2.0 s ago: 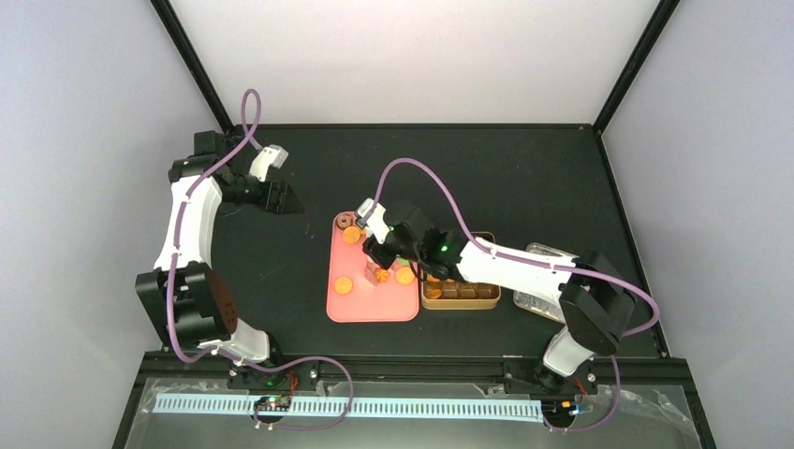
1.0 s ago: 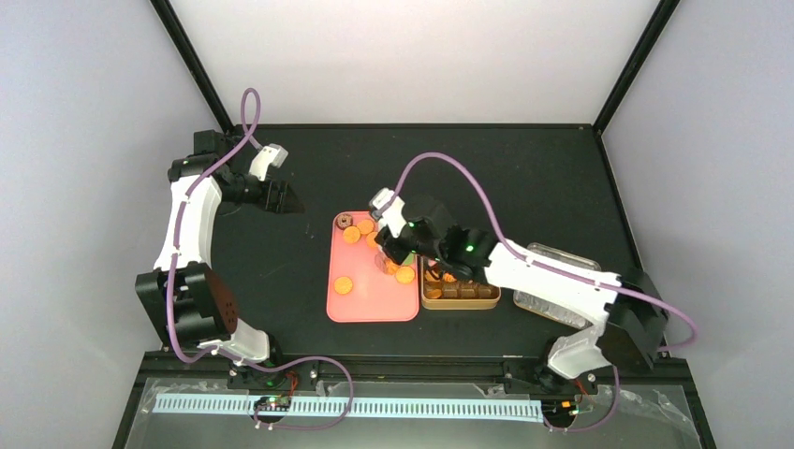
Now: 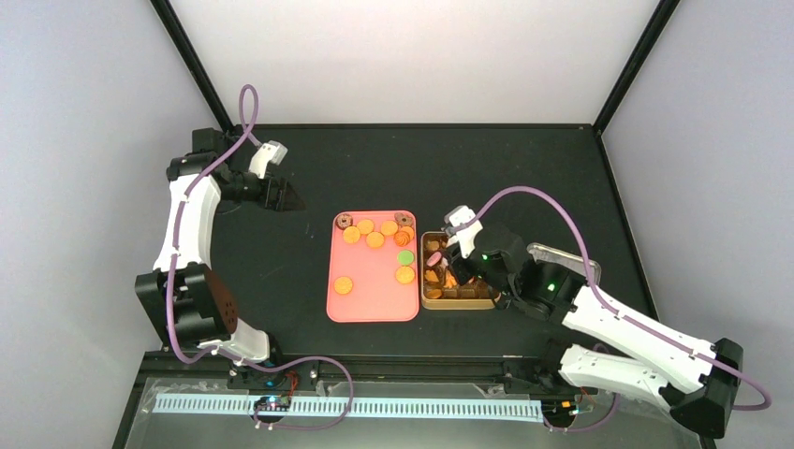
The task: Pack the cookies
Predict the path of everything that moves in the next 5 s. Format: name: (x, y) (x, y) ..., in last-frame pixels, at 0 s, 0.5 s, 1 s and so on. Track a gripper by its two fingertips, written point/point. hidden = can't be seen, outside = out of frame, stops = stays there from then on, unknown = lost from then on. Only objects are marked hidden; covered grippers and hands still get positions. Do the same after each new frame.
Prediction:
white-handled serving tongs: (458, 258) (461, 260) (466, 269) (488, 308) (498, 324) (495, 324) (492, 325) (488, 324) (453, 279) (381, 263) (376, 261)
left gripper: (306, 207)/(303, 210) (306, 207)/(303, 210) (306, 207)/(303, 210) (327, 225)/(323, 228) (361, 250)/(357, 254) (367, 256)/(364, 260) (363, 258)/(360, 262) (360, 259)/(356, 263) (353, 259)/(349, 262) (335, 203)/(313, 209) (335, 207)/(325, 224)
right gripper: (448, 267)/(462, 282) (450, 268)/(465, 283) (446, 247)/(459, 263) (447, 236)/(458, 253) (471, 259)/(483, 276) (478, 279)/(494, 295) (475, 287)/(497, 301) (472, 294)/(499, 305) (447, 256)/(464, 263) (381, 232)/(385, 243) (376, 231)/(380, 242)

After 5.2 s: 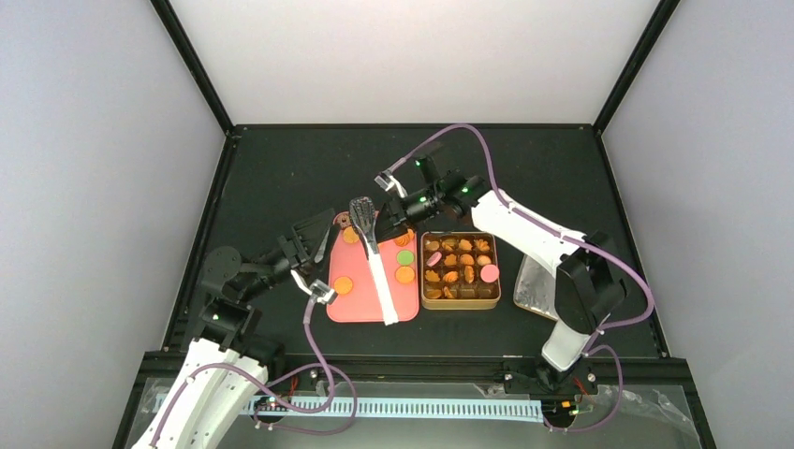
white-handled serving tongs: (375, 260) (364, 263) (364, 268) (365, 273) (374, 226) (376, 232) (376, 232) (376, 230) (374, 225) (387, 220) (401, 214)
left gripper: (335, 208)/(330, 231) (344, 216)/(340, 233) (344, 218)/(342, 233) (344, 220)/(344, 232) (356, 223)/(355, 232) (360, 236)/(357, 243) (362, 239)/(359, 247) (361, 240)/(358, 246) (356, 241)/(353, 248) (340, 232)/(337, 238) (324, 223)/(320, 227)
right gripper: (375, 231)/(378, 242) (361, 231)/(366, 244) (354, 228)/(362, 241) (347, 225)/(359, 237) (432, 201)/(413, 241) (405, 205)/(395, 249) (388, 211)/(378, 247) (376, 209)/(371, 237) (376, 216)/(369, 229) (385, 215)/(386, 227) (395, 215)/(405, 226)

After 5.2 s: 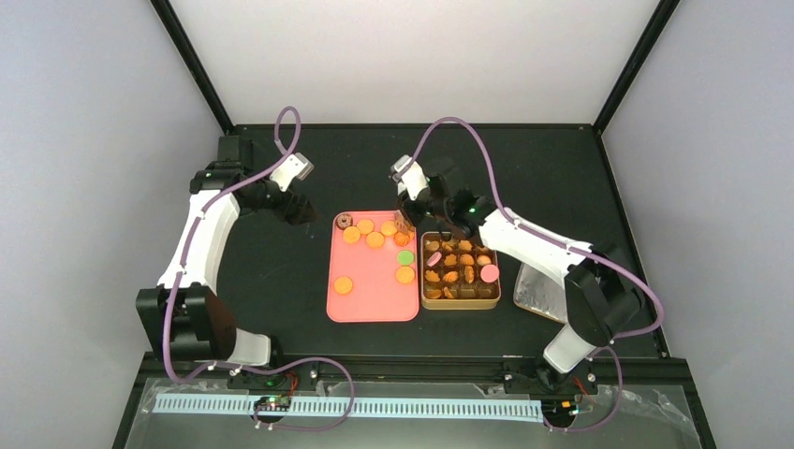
white-handled serving tongs: (407, 212) (405, 214) (402, 218) (400, 221) (395, 225) (386, 231) (384, 231) (398, 224) (442, 242) (471, 258) (474, 260)
round orange cookie: (407, 233) (407, 233) (406, 235) (404, 237) hidden hidden hidden hidden (464, 279) (469, 286) (472, 291)
right gripper: (399, 215)/(413, 226) (398, 215)/(412, 226) (395, 218)/(410, 230) (393, 222)/(410, 236) (387, 230)/(405, 243) (379, 242)/(396, 254) (378, 243)/(394, 256) (390, 236)/(405, 248) (435, 254)/(450, 267) (464, 270)/(477, 282) (467, 272)/(481, 285)

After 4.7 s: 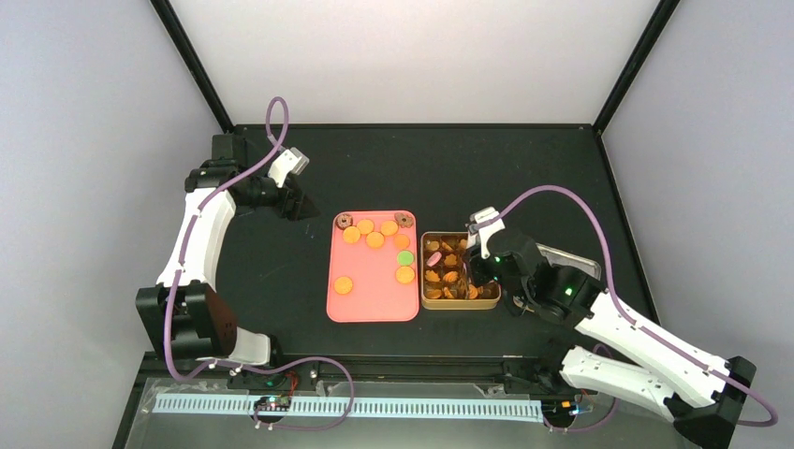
white-handled serving tongs: (474, 260) (474, 259) (445, 245) (415, 231) (391, 219) (394, 218) (401, 223) (400, 224) (392, 225) stops
right gripper: (468, 273)/(480, 285) (466, 272)/(481, 284) (437, 257)/(453, 263) (408, 243)/(424, 243) (384, 230)/(401, 226) (388, 231)/(403, 227) (396, 240)/(411, 233) (395, 241)/(410, 235) (389, 243)/(403, 237) stops

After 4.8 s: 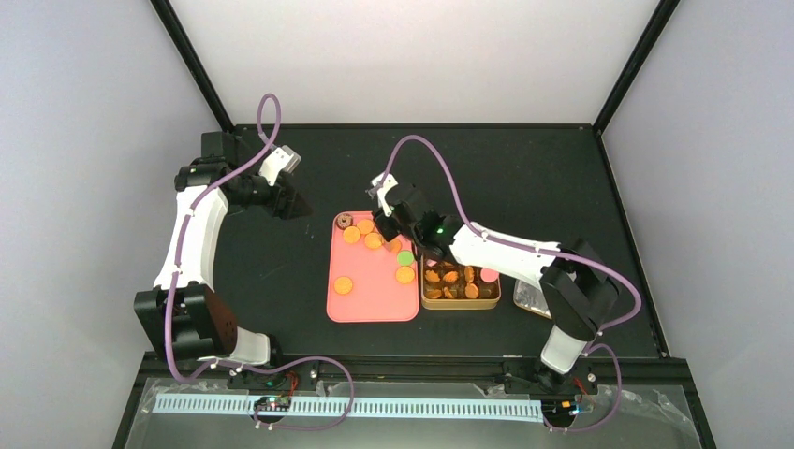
white-handled serving tongs: (387, 224) (391, 231) (392, 232) (393, 226) (393, 225) (404, 230) (467, 244) (493, 260) (495, 256) (496, 252) (498, 250)
orange swirl cookie: (393, 246) (393, 251) (393, 250) (393, 246) (393, 246) (405, 251) (461, 266) (486, 288) stops
right gripper: (383, 239)/(399, 234) (386, 248)/(404, 242) (387, 248)/(404, 242) (388, 241)/(404, 235) (388, 239)/(404, 233) (401, 242)/(414, 238) (460, 256)/(472, 260) (485, 271)/(497, 276) (486, 266)/(498, 271) (487, 260)/(500, 266) (488, 257)/(501, 263)

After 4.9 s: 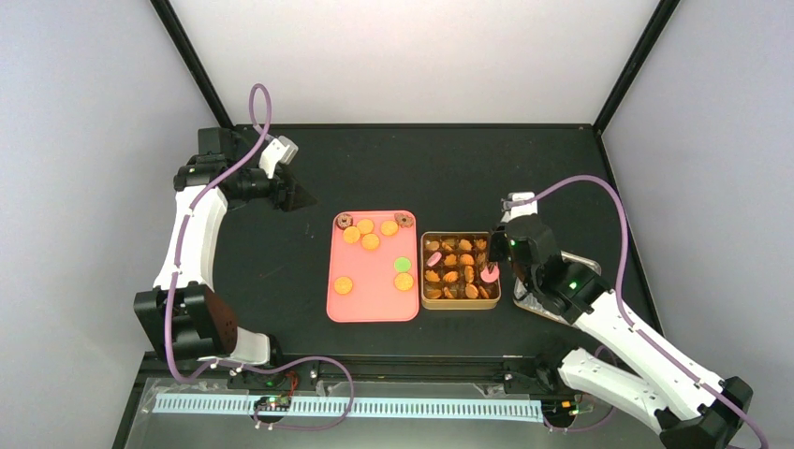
white-handled serving tongs: (498, 249) (500, 251) (501, 253) (498, 251) (494, 250) (489, 249) (484, 249) (480, 248) (487, 248) (486, 246) (482, 250)

